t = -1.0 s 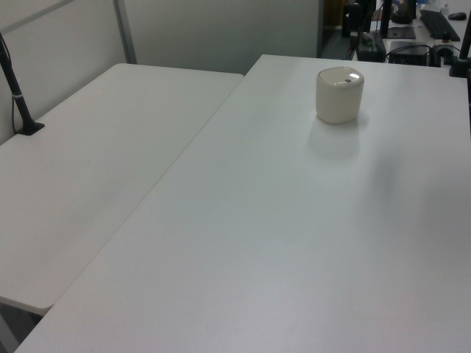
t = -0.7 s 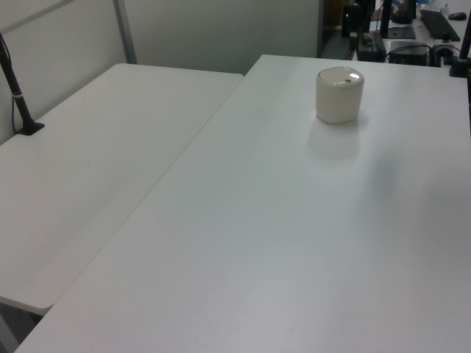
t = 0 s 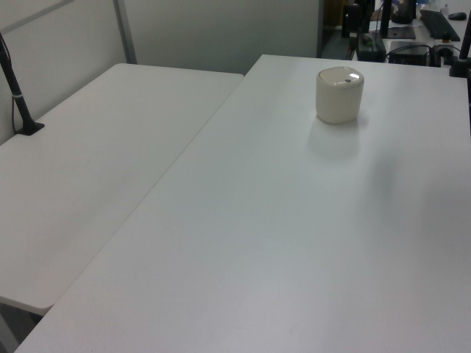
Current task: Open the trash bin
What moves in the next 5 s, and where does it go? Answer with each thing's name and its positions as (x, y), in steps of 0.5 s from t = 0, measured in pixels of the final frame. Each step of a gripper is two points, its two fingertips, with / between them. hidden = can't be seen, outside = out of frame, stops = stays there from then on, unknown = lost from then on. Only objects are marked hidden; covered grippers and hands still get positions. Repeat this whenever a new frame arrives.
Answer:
cream trash bin lid: (339, 75) (339, 75) (339, 75) (339, 75) (339, 75) (339, 75) (339, 75) (339, 76) (338, 74) (334, 56) (334, 56)
gripper: (364, 33)/(354, 46) (365, 32)/(354, 45) (363, 32)/(352, 44) (355, 47)/(347, 59) (351, 59)/(349, 61) (343, 60)/(343, 60) (349, 60)/(348, 60) (345, 77)/(345, 77) (345, 75)/(344, 75) (342, 57)/(338, 58) (342, 57)/(329, 70)

